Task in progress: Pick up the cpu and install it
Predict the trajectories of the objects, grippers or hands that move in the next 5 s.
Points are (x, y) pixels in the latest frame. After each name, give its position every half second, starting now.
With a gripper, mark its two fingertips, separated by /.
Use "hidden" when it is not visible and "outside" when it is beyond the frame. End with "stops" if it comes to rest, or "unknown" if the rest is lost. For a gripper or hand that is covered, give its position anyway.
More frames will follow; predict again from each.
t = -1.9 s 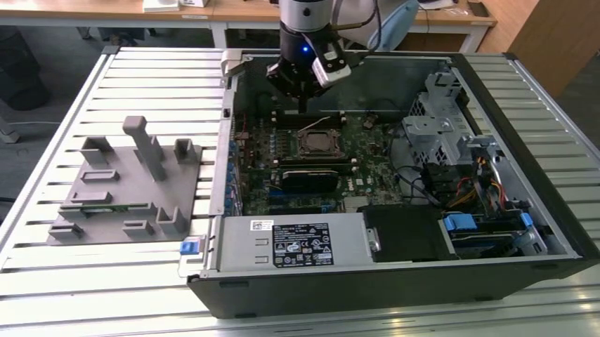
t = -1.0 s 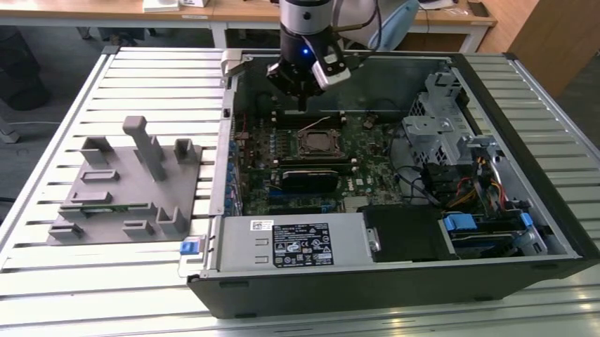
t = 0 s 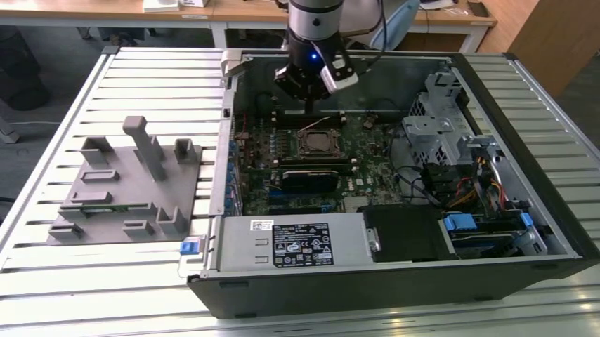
gripper: (308, 113)/(308, 113) (310, 115)/(310, 115) (312, 116)/(311, 116) (313, 118)/(313, 118) (315, 119)/(314, 119) (316, 119)/(316, 119) (318, 119)/(318, 119) (320, 119)/(319, 119) (321, 120)/(321, 120) stops

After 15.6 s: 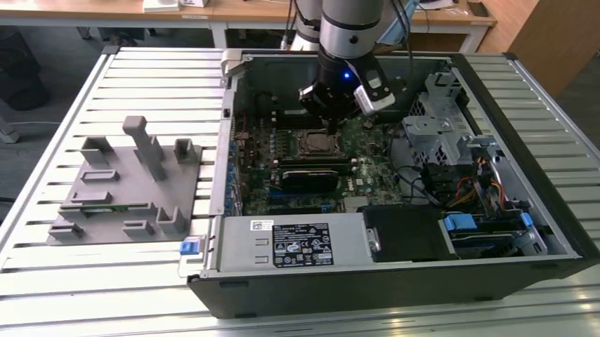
gripper: (330, 134)/(330, 134) (331, 140)/(331, 140) (331, 144)/(331, 144) (329, 145)/(328, 145) (321, 146)/(321, 146) (319, 147)/(319, 147) (315, 147)/(315, 147) (314, 150)/(314, 150) (311, 152)/(311, 152) stops

